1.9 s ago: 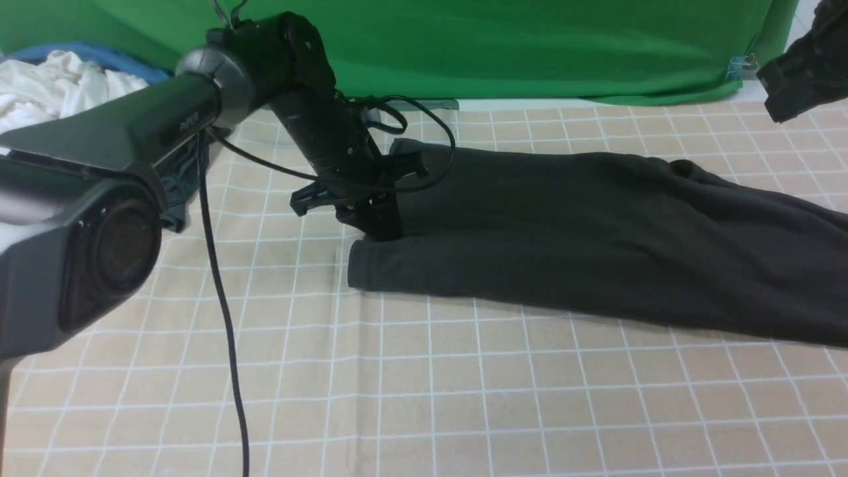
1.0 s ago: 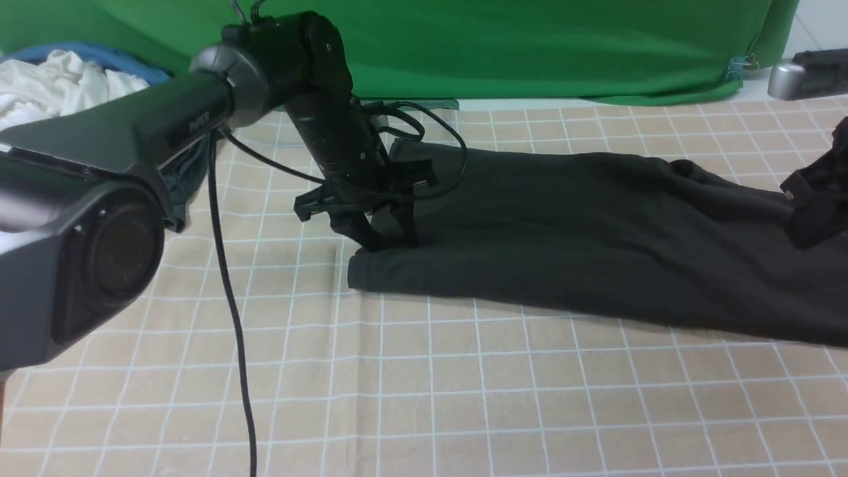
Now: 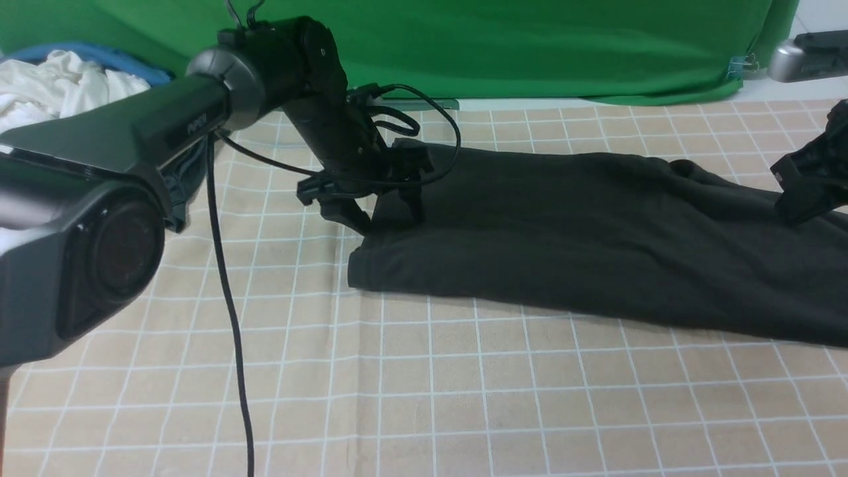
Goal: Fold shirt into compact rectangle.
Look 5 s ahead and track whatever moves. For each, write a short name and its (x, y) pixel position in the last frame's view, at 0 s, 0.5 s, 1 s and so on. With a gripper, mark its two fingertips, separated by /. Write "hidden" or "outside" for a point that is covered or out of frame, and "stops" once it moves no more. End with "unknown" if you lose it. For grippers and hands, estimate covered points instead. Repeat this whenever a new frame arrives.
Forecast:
dark gray shirt: (612, 241) (612, 241) (621, 242) (615, 246) (615, 246) (615, 246) (604, 254) (548, 294) (493, 334) (470, 368) (466, 372)
robot's left gripper: (373, 227)/(419, 217) (383, 228)/(427, 217) (436, 220)/(439, 219) (409, 192)/(412, 191) (410, 195)/(413, 194) (412, 194)/(415, 193) (412, 192)/(415, 191) (369, 144)/(371, 142) (226, 267)/(230, 266) (179, 389)/(183, 388) (139, 392)/(160, 384)
robot's right gripper: (785, 216)/(787, 216) (784, 212)/(786, 211) (792, 211)/(794, 210) outside outside outside outside outside outside outside outside

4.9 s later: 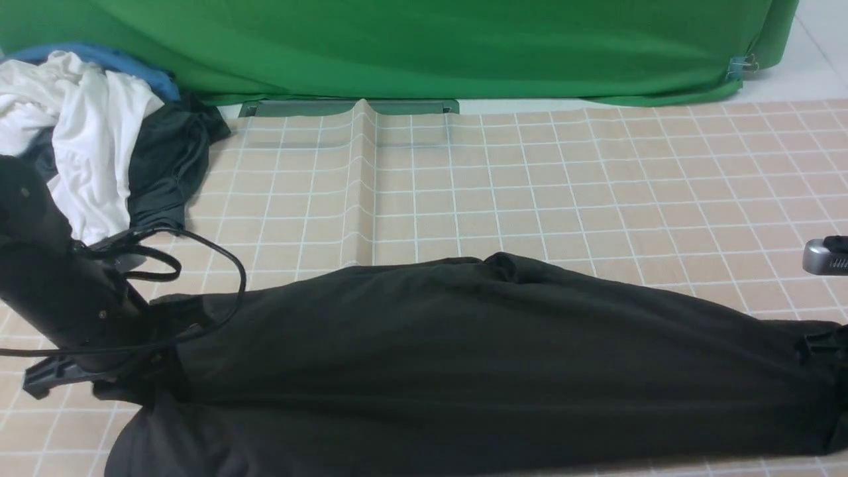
dark gray shirt: (466, 372) (462, 369) (461, 368) (461, 368) (458, 367) (455, 364) (434, 365) (404, 367) (389, 368) stops
robot's left gripper: (167, 398)/(178, 394) (116, 318)/(176, 288) (130, 284)/(183, 258) (133, 262)/(184, 236) (121, 247)/(174, 224) (100, 165)/(155, 140) (105, 145)/(159, 120) (105, 146)/(159, 122) (105, 141)/(158, 117) stops
robot's right gripper: outside outside (817, 377)/outside (815, 380)/outside outside (827, 250)/(837, 250) (486, 252)/(494, 252) (320, 288)/(329, 287) (262, 321)/(276, 318) (236, 322)/(259, 315) (246, 416)/(250, 414)

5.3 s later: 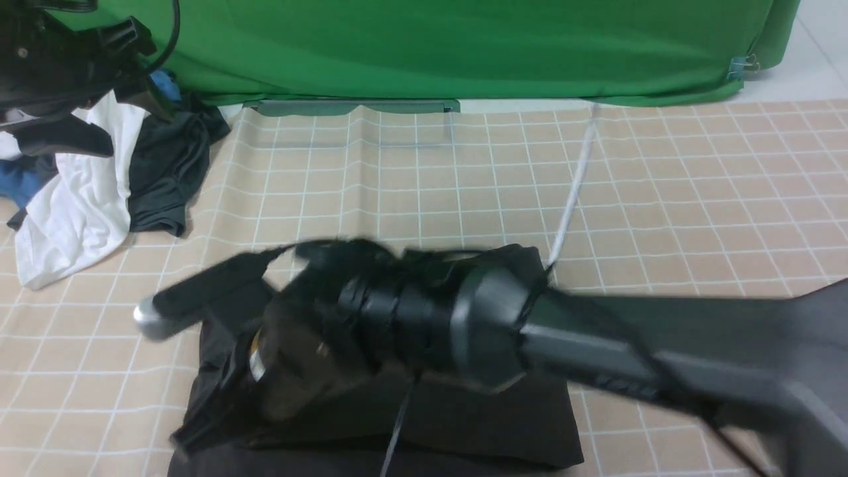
robot's left gripper: (110, 139)/(163, 113) (112, 169)/(166, 143) (115, 167)/(163, 144) (124, 134)/(126, 133) (121, 118)/(123, 117) (120, 113)/(122, 112) (109, 105)/(110, 104) (102, 125)/(104, 124) (27, 77)/(29, 76) outside (6, 357)/(8, 357)
robot's right gripper: (243, 415)/(247, 413) (520, 264)/(523, 263) (632, 350)/(644, 345) (847, 199)/outside outside outside outside outside outside stops

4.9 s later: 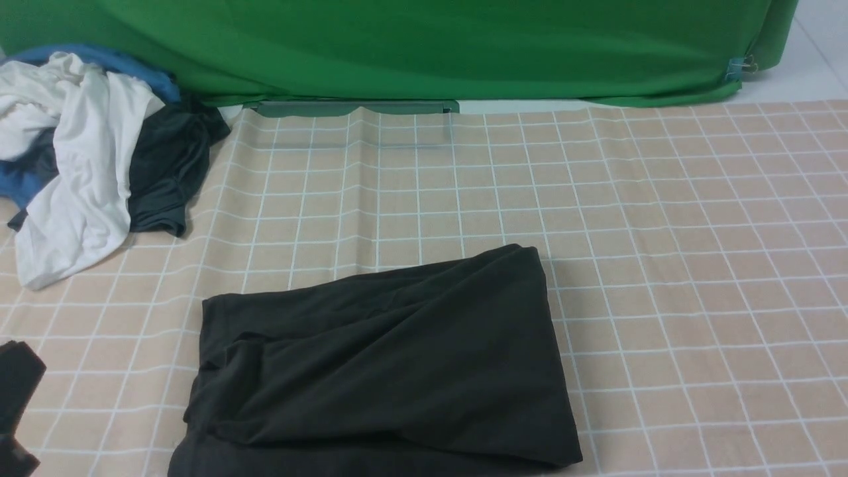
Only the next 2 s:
robot's left gripper: (15, 362)/(17, 361) (36, 392)/(38, 391) (73, 420)/(75, 420) stops

